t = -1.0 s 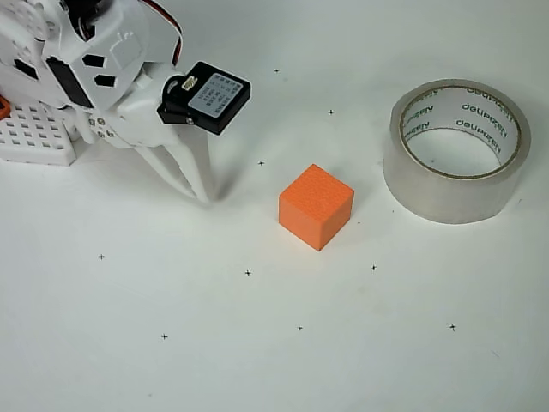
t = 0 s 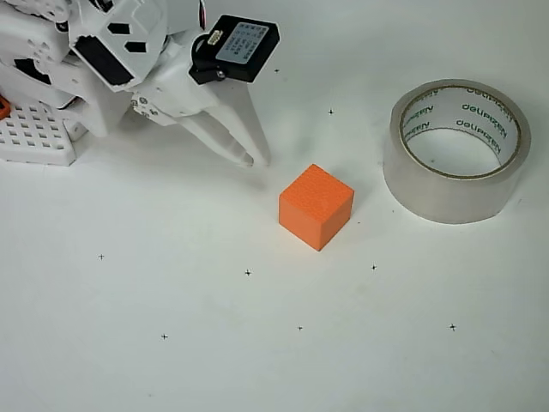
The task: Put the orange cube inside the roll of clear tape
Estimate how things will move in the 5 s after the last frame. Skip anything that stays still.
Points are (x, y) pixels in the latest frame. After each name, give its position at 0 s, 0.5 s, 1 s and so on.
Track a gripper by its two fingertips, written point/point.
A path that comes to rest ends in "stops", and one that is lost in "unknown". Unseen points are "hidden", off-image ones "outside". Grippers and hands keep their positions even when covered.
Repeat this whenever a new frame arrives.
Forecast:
orange cube: (316, 207) (316, 207) (316, 207) (316, 207) (316, 207) (318, 206) (329, 205) (351, 160) (411, 107) (447, 103) (452, 131)
white robot gripper: (250, 166)/(265, 165) (246, 167)/(287, 172) (246, 172)/(312, 183) (253, 180)/(335, 195) (260, 193)/(347, 210) (271, 206)/(356, 225) (296, 207)/(361, 221) (319, 169)/(385, 177) (380, 123)/(449, 120) (415, 125)/(488, 108) (416, 127)/(502, 105)

